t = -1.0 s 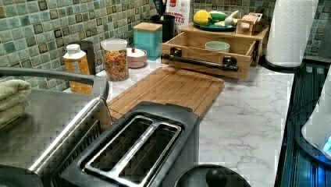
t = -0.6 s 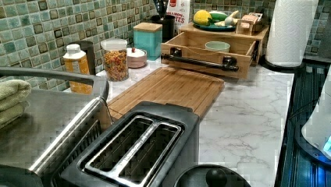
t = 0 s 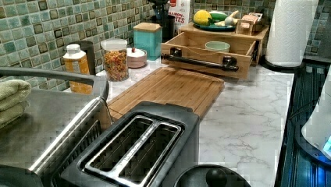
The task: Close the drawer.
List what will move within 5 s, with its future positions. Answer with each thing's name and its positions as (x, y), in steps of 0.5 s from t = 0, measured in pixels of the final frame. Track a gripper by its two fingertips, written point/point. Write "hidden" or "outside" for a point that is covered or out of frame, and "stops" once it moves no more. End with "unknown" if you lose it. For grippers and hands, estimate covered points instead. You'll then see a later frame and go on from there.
wooden drawer with black handle: (208, 54) (208, 54) (208, 54) (208, 54) (208, 54) (209, 54) (209, 53) (210, 52) (214, 49) (217, 46) (221, 42)
black robot gripper: (163, 31)/(166, 31) (167, 49)/(170, 49) (166, 64)/(170, 63) (171, 69)/(174, 68) (175, 74)/(179, 74) (180, 78)/(184, 77) (186, 73)/(189, 73) (191, 69)/(194, 69) (197, 63)/(200, 63) (202, 58)/(205, 58) (207, 52)/(210, 52)

